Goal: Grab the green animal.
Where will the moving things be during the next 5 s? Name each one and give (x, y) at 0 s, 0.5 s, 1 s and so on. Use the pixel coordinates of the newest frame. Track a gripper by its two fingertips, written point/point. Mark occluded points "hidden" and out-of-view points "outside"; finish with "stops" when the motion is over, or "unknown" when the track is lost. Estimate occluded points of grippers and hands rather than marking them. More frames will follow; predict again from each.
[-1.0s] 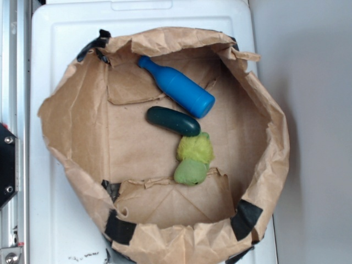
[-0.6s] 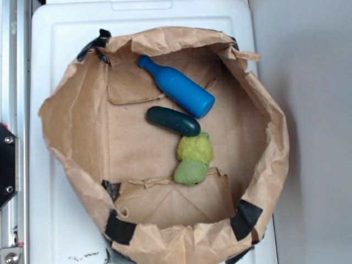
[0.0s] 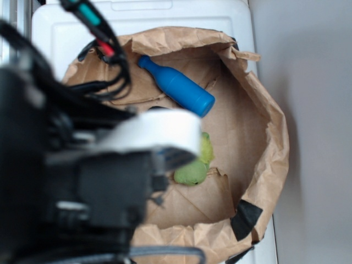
green plush animal: (194, 158) (194, 158) (194, 158) hidden hidden (194, 158) (194, 158) (194, 158) (173, 155) (148, 150) (132, 147)
black robot gripper: (118, 132)/(118, 209) (137, 135)/(137, 209) (155, 134)/(170, 204) (190, 133)/(237, 195) (186, 132)/(236, 189) (178, 125)/(227, 174) (174, 131)/(222, 166) (179, 140)/(213, 161) (159, 140)/(186, 160) (133, 139)/(156, 162) (117, 137)/(139, 162)

